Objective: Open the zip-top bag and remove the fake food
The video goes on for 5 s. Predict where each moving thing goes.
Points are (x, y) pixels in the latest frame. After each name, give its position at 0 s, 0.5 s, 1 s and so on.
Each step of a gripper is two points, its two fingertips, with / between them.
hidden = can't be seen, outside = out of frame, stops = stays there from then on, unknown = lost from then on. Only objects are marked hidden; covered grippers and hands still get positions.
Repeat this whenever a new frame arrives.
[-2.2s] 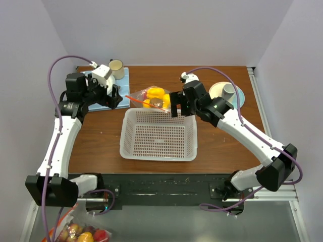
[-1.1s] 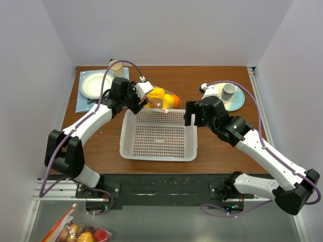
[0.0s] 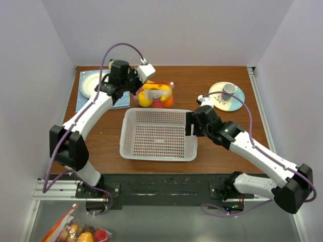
clear zip-top bag with orange zipper: (155, 95) (130, 97) (119, 108) (118, 111) (115, 120) (113, 125) (112, 123) (110, 124) (110, 125) (110, 126) (108, 130)
white perforated plastic basket: (158, 135) (159, 135) (164, 134) (172, 133) stops
round yellow fake fruit: (145, 99) (117, 102) (105, 119) (107, 118) (106, 127) (104, 132) (102, 129) (101, 131) (101, 132) (101, 134) (100, 137)
yellow fake lemon: (165, 92) (139, 95) (126, 103) (126, 102) (124, 112) (123, 118) (122, 117) (122, 119) (122, 121) (121, 122) (121, 126)
robot's left gripper: (142, 84)/(142, 84) (112, 74)/(112, 74) (99, 102)/(99, 102) (97, 99)/(97, 99) (90, 88)/(90, 88) (97, 126)/(97, 126) (96, 111)/(96, 111) (94, 115)/(94, 115) (94, 117)/(94, 117) (94, 117)/(94, 117) (105, 109)/(116, 120)
robot's right gripper: (186, 129)/(201, 128) (189, 132)/(200, 131) (196, 120)/(204, 120) (205, 118)/(216, 118) (204, 119)/(219, 119) (177, 105)/(192, 103) (137, 131)/(145, 120) (124, 125)/(132, 112) (121, 124)/(127, 114) (123, 116)/(123, 116) (121, 122)/(121, 122)

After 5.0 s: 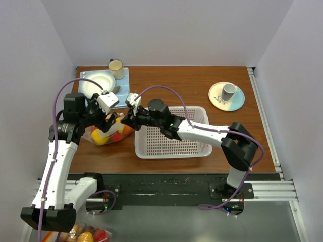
clear zip-top bag with orange zipper: (108, 130) (108, 131) (107, 131) (107, 131) (106, 131) (106, 131) (106, 132) (106, 132) (110, 127) (115, 119) (117, 123)
round yellow fake fruit: (100, 137) (100, 137) (100, 137) (101, 137) (102, 138) (102, 138) (103, 139) (104, 140) (109, 135) (115, 128) (116, 132)
yellow fake lemon: (121, 126) (121, 127) (120, 127) (120, 127) (120, 127) (120, 127) (121, 128) (121, 129) (126, 122) (131, 114) (130, 115)
robot's left gripper: (105, 109)/(116, 120) (115, 111)/(121, 120) (119, 110)/(123, 117) (123, 113)/(123, 113) (120, 108)/(124, 115) (124, 112)/(126, 119) (126, 113)/(128, 118) (126, 117)/(126, 118) (120, 119)/(120, 120) (94, 120)/(94, 121) (86, 118)/(90, 122)
robot's right gripper: (121, 122)/(121, 122) (121, 123)/(121, 123) (121, 123)/(121, 123) (121, 123)/(121, 123) (123, 122)/(123, 122) (123, 122)/(123, 122) (125, 123)/(125, 123) (125, 124)/(125, 124) (130, 115)/(130, 115) (135, 102)/(135, 102) (138, 98)/(139, 98)

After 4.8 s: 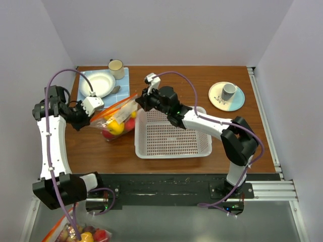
clear zip-top bag with orange zipper: (116, 118) (120, 133) (120, 134) (120, 135) (120, 136) (120, 136) (120, 136) (119, 136) (117, 130) stops
round yellow fake fruit: (116, 127) (117, 142) (118, 143) (117, 144) (117, 145) (117, 145) (117, 145) (116, 144) (114, 137) (118, 136) (119, 137)
yellow fake lemon: (131, 112) (129, 120) (128, 121) (128, 123) (129, 125) (129, 125) (129, 126) (129, 125) (128, 119) (126, 114) (125, 117)
robot's left gripper: (89, 122)/(89, 123) (97, 102)/(104, 113) (117, 127)/(121, 138) (116, 127)/(120, 138) (119, 130)/(122, 138) (118, 130)/(121, 137) (120, 134)/(123, 142) (120, 135)/(122, 140) (114, 124)/(115, 125) (118, 111)/(118, 112) (112, 112)/(113, 112)
robot's right gripper: (137, 99)/(137, 99) (142, 104)/(143, 104) (145, 105)/(145, 104) (146, 105)/(146, 105) (148, 106)/(148, 106) (148, 106)/(148, 106) (148, 106)/(148, 106) (148, 107)/(148, 107) (150, 106)/(150, 106) (121, 131)/(123, 129) (118, 132)/(122, 128)

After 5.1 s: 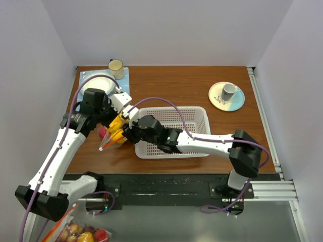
clear zip-top bag with orange zipper: (117, 130) (117, 130) (118, 130) (119, 131) (121, 133) (123, 130) (124, 129) (124, 129) (123, 132) (121, 135) (122, 138)
white perforated plastic basket: (173, 133) (173, 133) (173, 133) (174, 133) (177, 133) (179, 133) (179, 133) (179, 133) (181, 133) (183, 133) (184, 133)
round yellow fake fruit: (119, 137) (120, 137) (121, 138) (123, 139) (125, 142) (127, 140) (128, 139) (128, 140) (126, 143) (123, 146) (122, 149)
yellow fake lemon: (125, 117) (126, 117) (127, 117) (129, 117) (132, 118) (131, 114) (131, 113) (132, 114) (131, 117) (131, 120) (132, 123)
robot's left gripper: (113, 116)/(114, 117) (112, 115)/(112, 116) (109, 119)/(110, 120) (110, 121)/(111, 122) (111, 126)/(111, 126) (110, 127)/(110, 128) (109, 128)/(110, 129) (110, 129)/(110, 129) (96, 125)/(96, 125) (92, 123)/(92, 123) (110, 129)/(110, 129)
robot's right gripper: (122, 133)/(125, 130) (123, 133)/(125, 130) (124, 135)/(126, 132) (129, 141)/(131, 139) (125, 142)/(129, 137) (121, 136)/(133, 123) (112, 136)/(123, 122) (120, 140)/(129, 128) (122, 144)/(131, 133) (120, 144)/(126, 138) (121, 150)/(127, 142)

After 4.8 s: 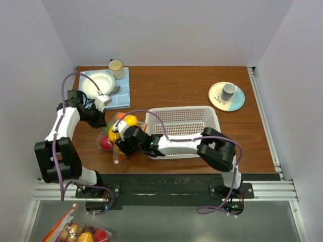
clear zip-top bag with orange zipper: (121, 137) (125, 139) (120, 141) (110, 143) (109, 144) (111, 145) (118, 144) (127, 142) (125, 144) (122, 146) (124, 149)
white perforated plastic basket: (184, 133) (184, 133) (185, 132) (186, 132) (186, 132) (186, 132) (187, 132) (188, 132) (190, 131) stops
round yellow fake fruit: (122, 148) (123, 150) (119, 151) (111, 153) (113, 153) (120, 155) (129, 152) (139, 148) (135, 154) (130, 160) (133, 161)
yellow fake lemon: (130, 122) (134, 125) hidden hidden hidden (122, 131) (126, 129) (131, 128) (132, 131) (133, 133) (136, 136)
robot's left gripper: (106, 125)/(106, 125) (112, 136)/(112, 136) (110, 143)/(110, 143) (80, 111)/(80, 111) (89, 121)/(89, 121) (103, 134)/(103, 134) (103, 136)/(103, 137) (101, 141)/(101, 141) (99, 129)/(99, 129) (113, 129)/(113, 129) (124, 137)/(124, 137)
robot's right gripper: (121, 149)/(127, 142) (124, 152)/(130, 145) (130, 145)/(137, 137) (120, 157)/(126, 150) (113, 153)/(119, 146) (115, 159)/(126, 147) (119, 156)/(123, 151) (136, 143)/(142, 138) (136, 155)/(142, 149) (125, 161)/(137, 148) (129, 160)/(142, 147)

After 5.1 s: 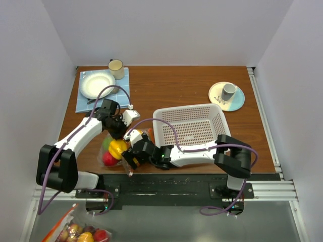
clear zip-top bag with orange zipper: (124, 150) (118, 152) (114, 154) (115, 156) (115, 156) (114, 156) (110, 156) (110, 156) (110, 155) stops
round yellow fake fruit: (134, 161) (129, 160) (142, 143) (164, 131) (180, 128) (180, 128) (181, 128) (181, 128) (181, 128) hidden (182, 126)
yellow fake lemon: (137, 136) (134, 141) (132, 145) (134, 147) (134, 147) hidden (131, 146) hidden (131, 138) hidden (179, 139)
robot's left gripper: (124, 137)/(124, 137) (122, 138)/(122, 138) (117, 142)/(117, 142) (117, 139)/(117, 139) (117, 139)/(117, 139) (117, 140)/(117, 140) (116, 140)/(116, 140) (116, 141)/(116, 141) (117, 136)/(117, 136) (119, 114)/(119, 114) (82, 141)/(82, 141)
robot's right gripper: (129, 160)/(142, 147) (125, 165)/(134, 155) (135, 154)/(144, 144) (166, 127)/(183, 121) (146, 146)/(157, 137) (135, 162)/(145, 150) (125, 158)/(136, 144) (126, 153)/(135, 143) (137, 143)/(147, 133) (166, 127)/(181, 120) (143, 149)/(157, 135)

